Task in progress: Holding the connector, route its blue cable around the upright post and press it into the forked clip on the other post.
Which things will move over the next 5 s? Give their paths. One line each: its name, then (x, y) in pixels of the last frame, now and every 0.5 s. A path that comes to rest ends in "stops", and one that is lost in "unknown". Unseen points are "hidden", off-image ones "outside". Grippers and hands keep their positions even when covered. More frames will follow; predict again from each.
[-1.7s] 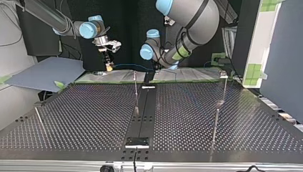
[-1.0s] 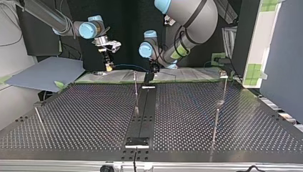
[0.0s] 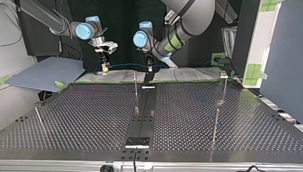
blue cable with connector: (170, 67) (168, 69) (166, 70) stops
robot's right gripper: (107, 68) (103, 68) (98, 70) stops

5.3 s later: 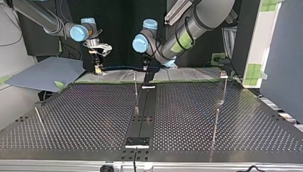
robot's left gripper: (145, 68) (148, 66) (148, 68) (148, 69) (148, 71) (149, 75) (148, 75) (146, 70) stops

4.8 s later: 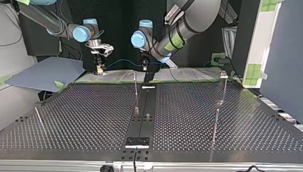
blue cable with connector: (165, 66) (165, 68) (166, 71) (165, 73) (164, 76) (163, 80) (161, 83) (160, 84) (160, 83) (159, 79) (158, 75)
robot's left gripper: (145, 70) (145, 73) (146, 75) (146, 77) (146, 81) (148, 84) (149, 87) (150, 87) (148, 83) (148, 78) (145, 72)
robot's right gripper: (102, 70) (100, 73) (99, 75) (100, 75) (98, 76) (94, 77) stops

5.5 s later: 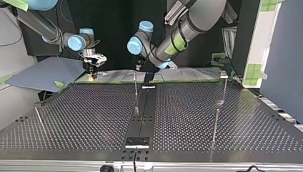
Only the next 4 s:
robot's left gripper: (139, 67) (138, 67) (139, 66) (135, 62) (135, 61) (138, 61) (141, 58) (146, 53) (155, 45)

